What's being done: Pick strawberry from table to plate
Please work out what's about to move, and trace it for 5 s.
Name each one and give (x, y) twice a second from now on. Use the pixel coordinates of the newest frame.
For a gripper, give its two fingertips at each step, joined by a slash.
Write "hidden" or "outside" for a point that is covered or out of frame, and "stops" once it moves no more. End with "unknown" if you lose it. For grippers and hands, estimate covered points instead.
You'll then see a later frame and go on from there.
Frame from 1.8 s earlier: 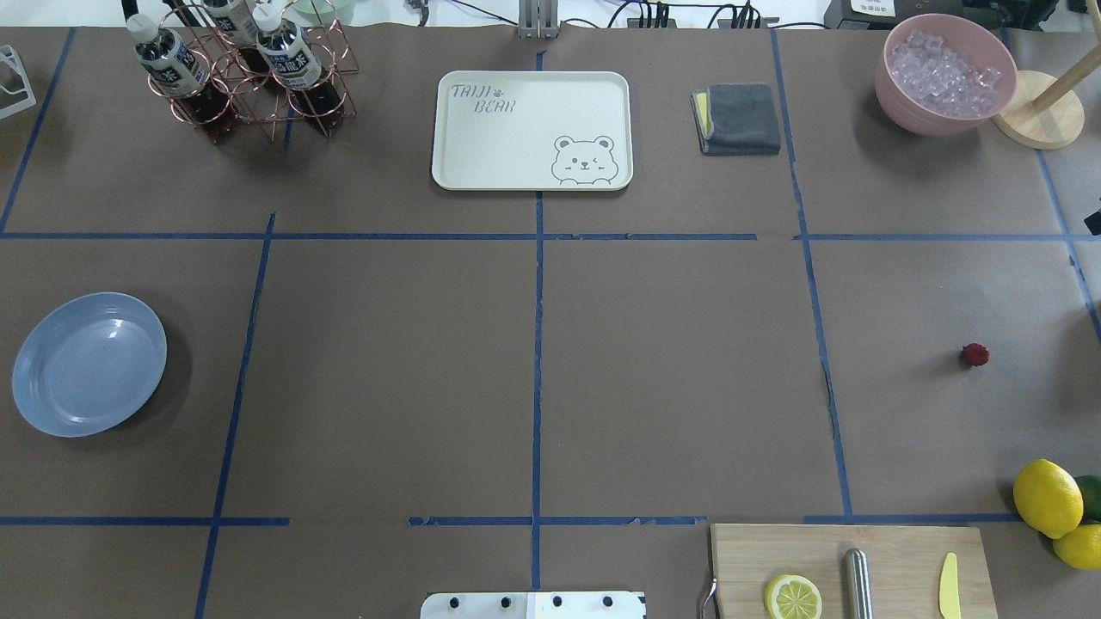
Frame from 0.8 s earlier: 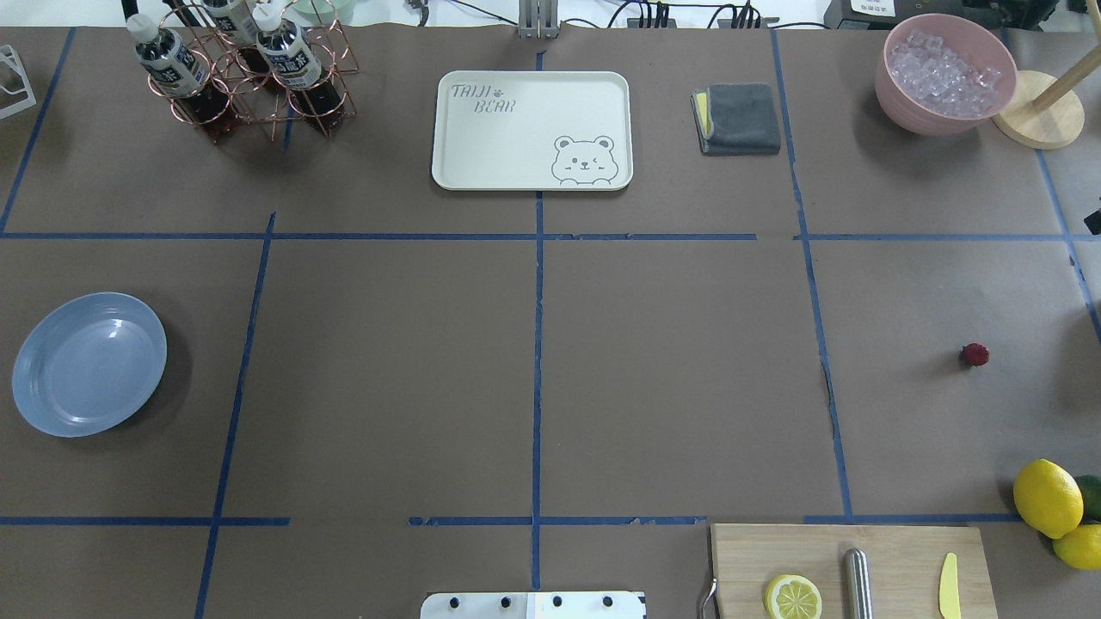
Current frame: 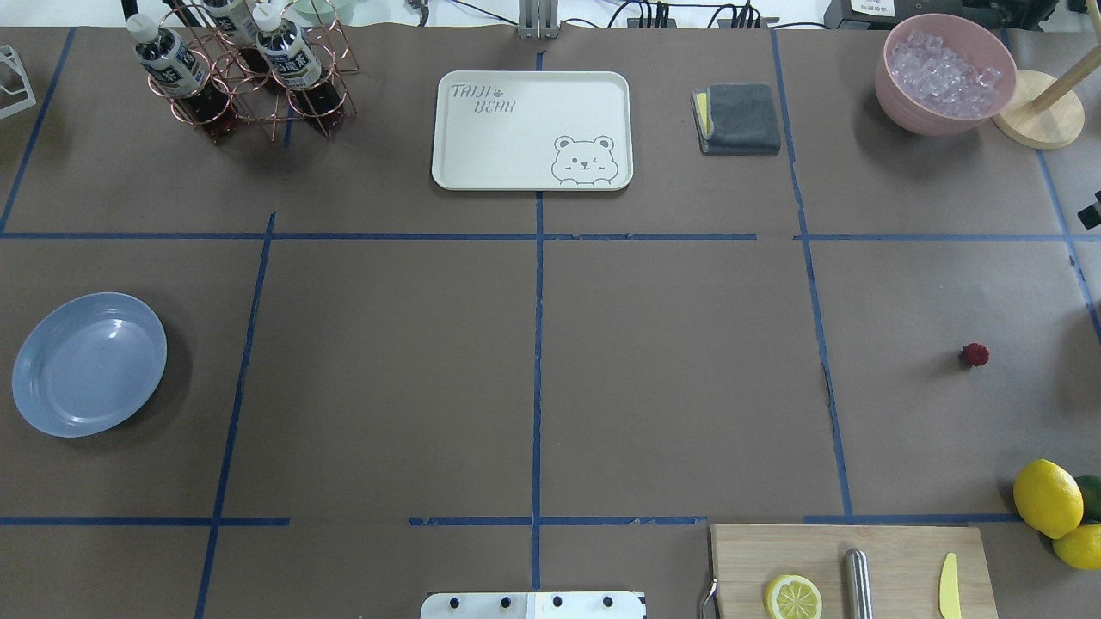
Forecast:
blue plate: (90, 365) (90, 365) (90, 365) (90, 365) (90, 365) (108, 358) (169, 326) (229, 294) (341, 307) (471, 335) (541, 348)
robot's left gripper: outside outside outside/(30, 308) (1, 328)/(51, 341) (20, 346)/(60, 358) (45, 354)/(50, 356) (77, 342)/(81, 343) (146, 300)/(149, 301) (302, 293)/(305, 293) (447, 349)/(450, 348) (472, 349)/(475, 349)

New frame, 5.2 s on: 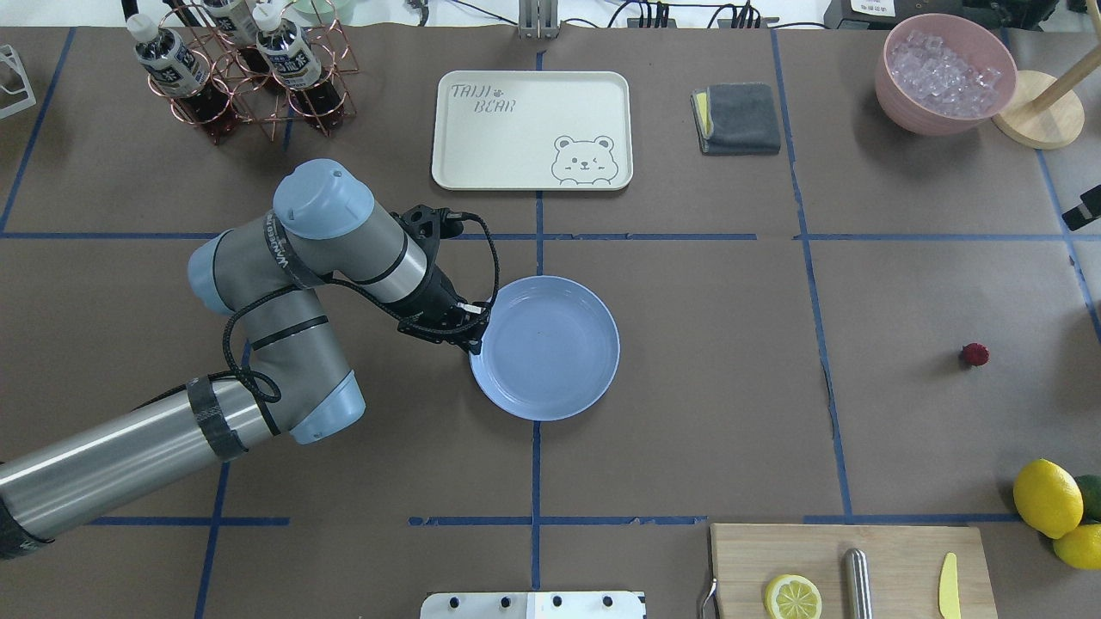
small red strawberry: (974, 356) (974, 356) (974, 356) (974, 356) (974, 356) (974, 356) (974, 356) hidden hidden hidden (699, 316)
robot's left gripper: (476, 350)/(479, 350) (472, 352)/(489, 351) (433, 298)/(487, 292) (401, 273)/(457, 266) (393, 265)/(448, 258) (392, 263)/(447, 256) (392, 263)/(447, 255) (391, 263)/(446, 255) (388, 264)/(443, 256) (365, 262)/(419, 254) (336, 252)/(390, 248)
robot's right gripper: (1070, 224)/outside (1066, 226)/outside (1056, 231)/outside (1012, 261)/(1068, 249) (983, 306)/(1041, 299) (971, 339)/(1028, 334) (948, 359)/(1001, 353) (953, 358)/(984, 355) (949, 349)/(969, 346) (857, 313)/(877, 314) (662, 313)/(683, 319)

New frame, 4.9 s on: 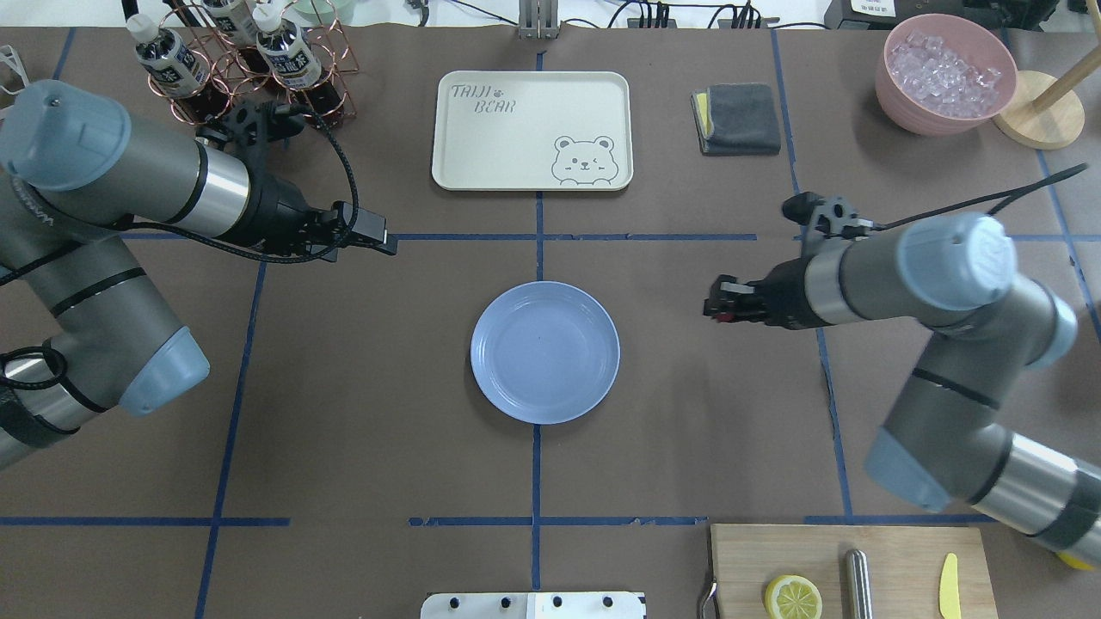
small red strawberry: (722, 313) (623, 327) hidden hidden hidden hidden hidden hidden (542, 349) stops
robot's left gripper: (342, 254)/(396, 248) (320, 249)/(373, 247) (315, 249)/(368, 248) (315, 249)/(368, 248) (315, 250)/(368, 249) (315, 250)/(368, 249) (314, 250)/(367, 249) (304, 242)/(357, 242) (195, 213)/(245, 229) (58, 175)/(108, 210) outside
robot's right gripper: (708, 308)/(728, 314) (560, 338)/(583, 345) (532, 349)/(554, 355) (529, 350)/(551, 356) (530, 349)/(552, 355) (532, 347)/(554, 353) (526, 346)/(562, 355) (522, 319)/(584, 337) (625, 277)/(692, 290) (774, 243)/(842, 244) (936, 222)/(1005, 214)

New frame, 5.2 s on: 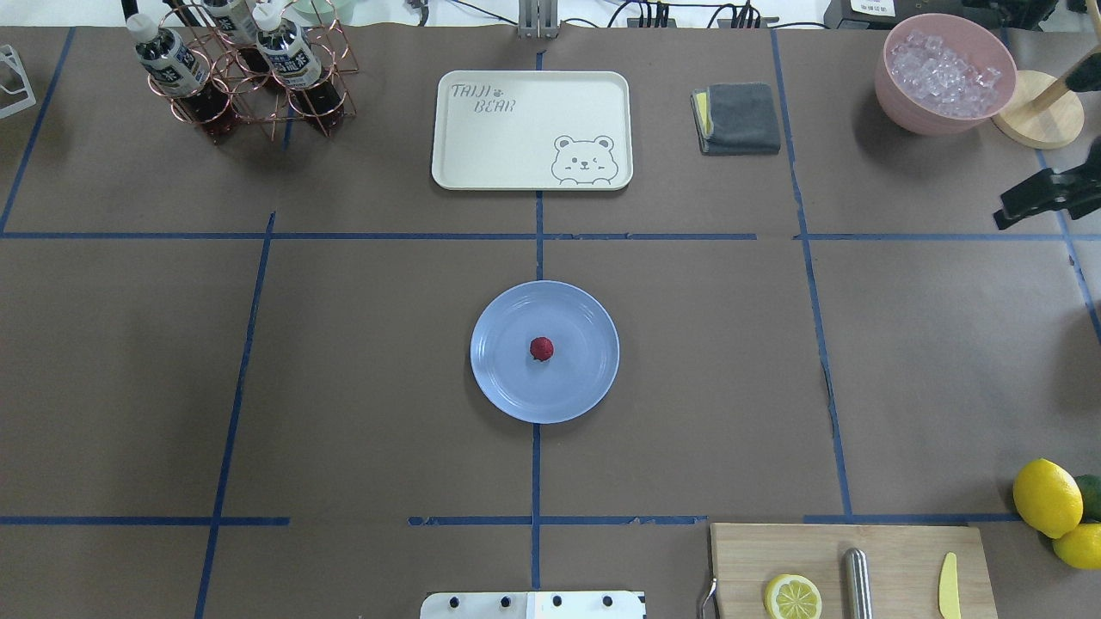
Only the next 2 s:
robot's right gripper: (995, 223)/(1063, 214) outside outside stops

